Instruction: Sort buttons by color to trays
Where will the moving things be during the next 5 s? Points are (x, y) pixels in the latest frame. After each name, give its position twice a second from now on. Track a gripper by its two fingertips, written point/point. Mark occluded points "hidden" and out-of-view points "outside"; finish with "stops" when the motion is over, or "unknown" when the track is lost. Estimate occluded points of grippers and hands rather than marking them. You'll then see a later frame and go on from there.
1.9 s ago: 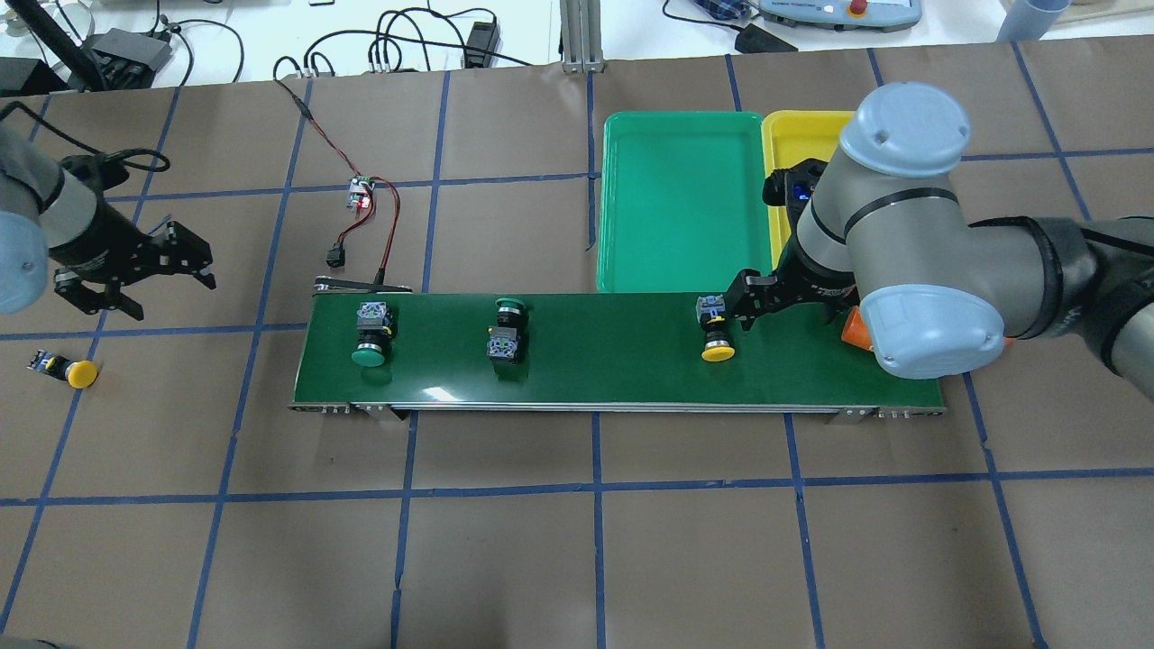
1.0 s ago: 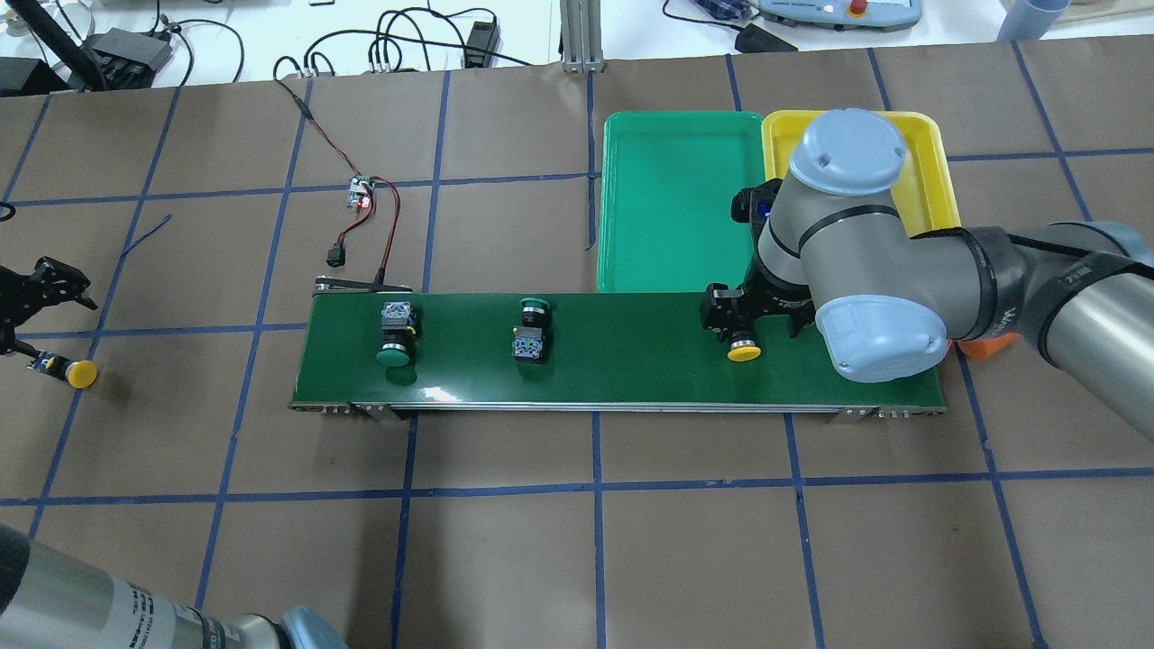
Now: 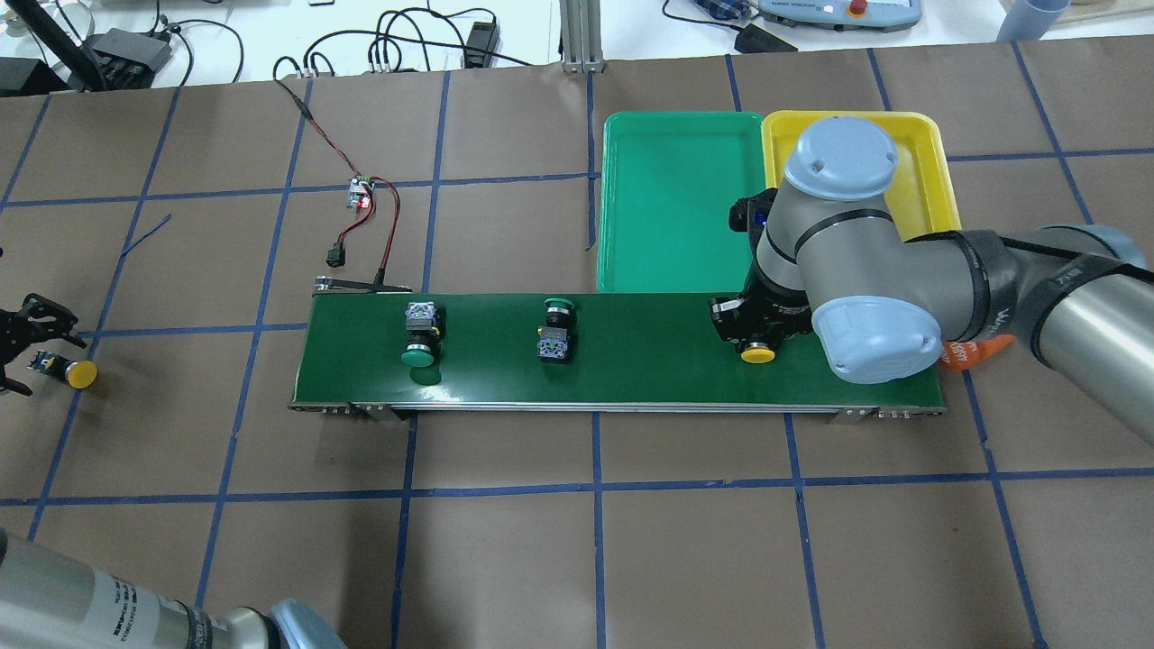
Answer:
yellow push button: (756, 330) (760, 308) (804, 244) (885, 215) (892, 241) (898, 265) (898, 265) (898, 265) (898, 265) (898, 265) hidden
yellow push button: (65, 368) (60, 374) (50, 359) (99, 301) (190, 294) (279, 292) (341, 325) (360, 334) (377, 336) (393, 337) (404, 337)
green push button: (557, 330) (569, 330) (582, 330) (595, 330) (606, 330) (618, 330) (631, 330) (641, 330) (656, 330) (670, 330) (682, 330)
green push button: (420, 334) (433, 334) (447, 334) (460, 334) (471, 334) (483, 335) (496, 335) (504, 335) (519, 335) (533, 335) (545, 335)
orange cylinder marked 4680: (972, 348) (1007, 397) (1006, 425) (1008, 424) (1008, 418) stops
robot's left gripper: (29, 393)/(78, 349) (49, 394)/(82, 364) (40, 375)/(60, 358) (96, 317)/(118, 305) (184, 294)/(207, 291) (284, 299)/(307, 297) (343, 333)/(366, 331) (361, 344)/(384, 343) (331, 318)/(392, 312) (299, 243)/(377, 238) (277, 200)/(362, 197)
robot's right gripper: (739, 344)/(770, 342) (747, 321)/(771, 319) (791, 255)/(816, 251) (867, 229)/(890, 224) (908, 233)/(931, 227) (889, 244)/(948, 228) (883, 258)/(946, 241) (878, 258)/(941, 243) (862, 267)/(927, 253) (788, 310)/(860, 304) (737, 331)/(811, 335)

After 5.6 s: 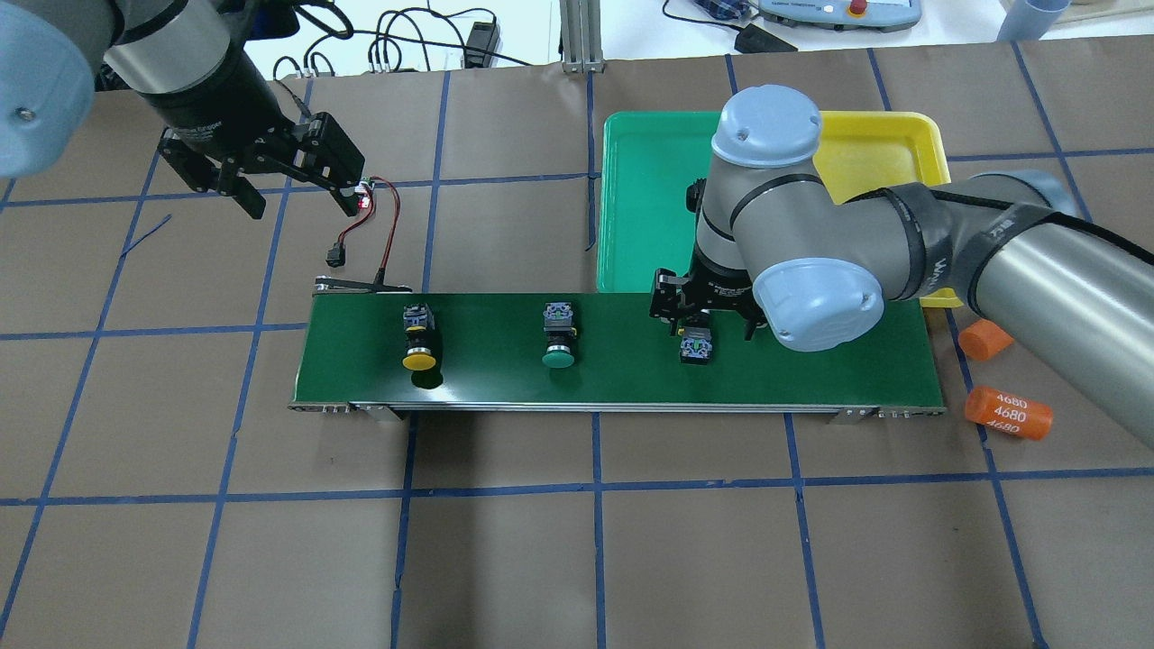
yellow push button: (418, 337) (429, 337) (439, 337) (449, 337) (462, 337) (475, 337) (489, 337) (500, 337) (512, 337) (524, 337) (536, 337)
green push button: (696, 330) (707, 289) (718, 248) (728, 207) (724, 242) (723, 245) (723, 245) (723, 245) hidden hidden hidden
green push button: (559, 335) (569, 335) (579, 335) (590, 335) (603, 335) (616, 335) (629, 335) (642, 335) (655, 335) (667, 335) (679, 335)
robot's left gripper: (266, 215)/(353, 211) (256, 254)/(344, 249) (254, 230)/(342, 217) (261, 229)/(348, 218) (256, 224)/(345, 215) (252, 245)/(342, 237) (249, 266)/(339, 257) (251, 279)/(339, 271) (254, 277)/(342, 269) (243, 276)/(332, 268) (240, 294)/(330, 287)
robot's right gripper: (677, 328)/(744, 333) (679, 350)/(729, 351) (706, 297)/(737, 297) (712, 218)/(742, 219) (704, 224)/(751, 223) (731, 277)/(781, 272) (787, 338)/(835, 332) (786, 345)/(837, 341) (712, 344)/(762, 349) (669, 342)/(718, 346) (665, 336)/(713, 341)

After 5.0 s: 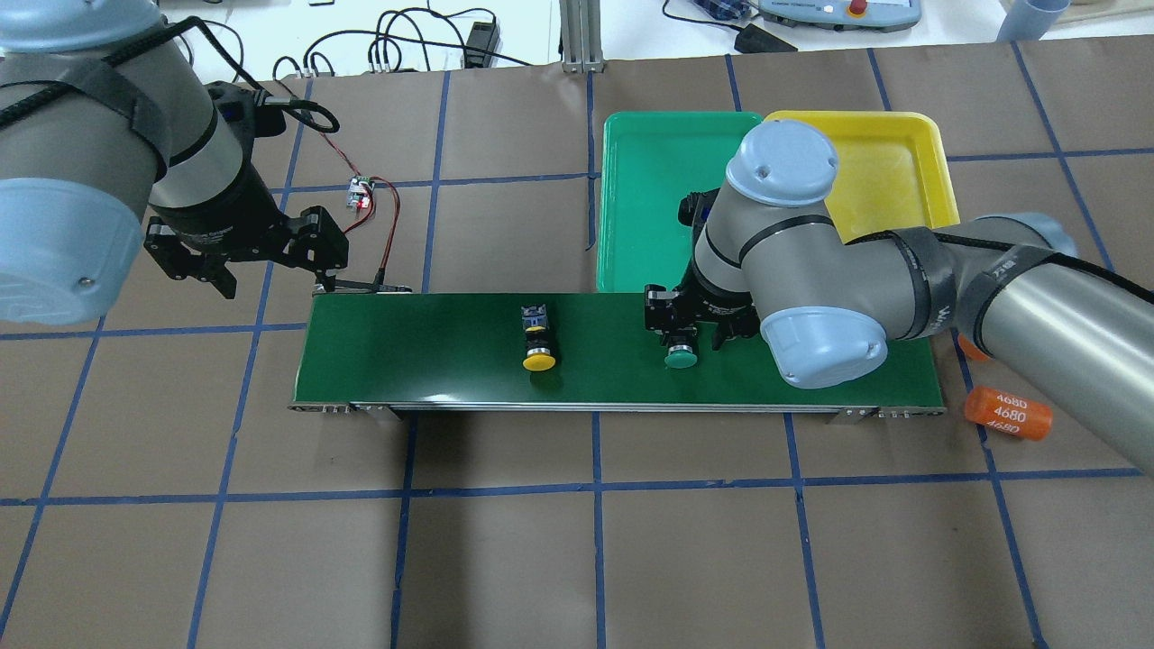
yellow push button: (537, 337) (552, 337) (563, 337) (575, 337) (592, 337) (604, 337) (618, 337) (632, 337) (646, 337) (661, 337) (722, 301)
green push button: (680, 335) (701, 332) (703, 267) (695, 227) (671, 265) (671, 265) (671, 265) (671, 265) hidden hidden hidden
robot's left gripper: (240, 295)/(331, 287) (240, 294)/(329, 287) (243, 294)/(331, 288) (245, 288)/(333, 283) (239, 278)/(328, 273) (237, 279)/(326, 274) (240, 276)/(328, 271) (242, 275)/(330, 269) (243, 275)/(331, 269) (240, 270)/(329, 265) (239, 265)/(328, 260)
robot's right gripper: (667, 337)/(714, 341) (687, 336)/(718, 339) (689, 270)/(718, 270) (698, 217)/(730, 217) (722, 248)/(784, 243) (778, 327)/(838, 324) (736, 343)/(797, 347) (652, 347)/(716, 354) (635, 347)/(698, 354) (636, 343)/(692, 347) (679, 308)/(704, 311)

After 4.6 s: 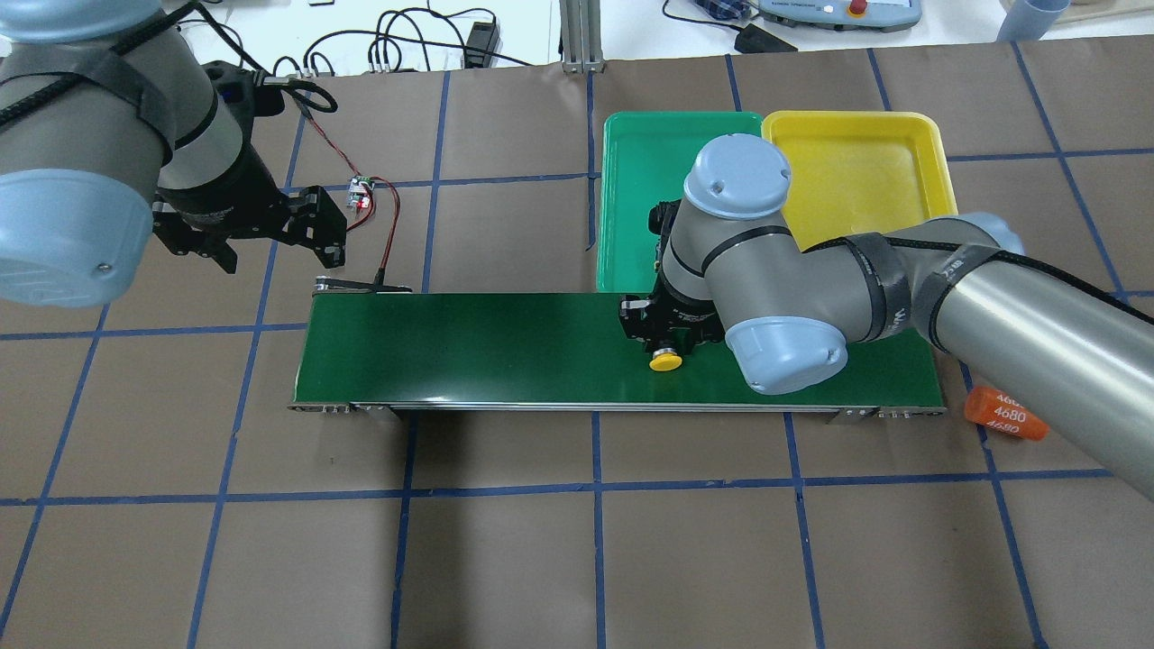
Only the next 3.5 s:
yellow push button: (665, 337) (744, 287) (823, 237) (841, 239) (824, 263) stops
robot's right gripper: (646, 342)/(686, 345) (706, 282)/(731, 286) (814, 227)/(838, 226) (831, 220)/(883, 214) (808, 204)/(887, 190) (791, 215)/(884, 193) stops

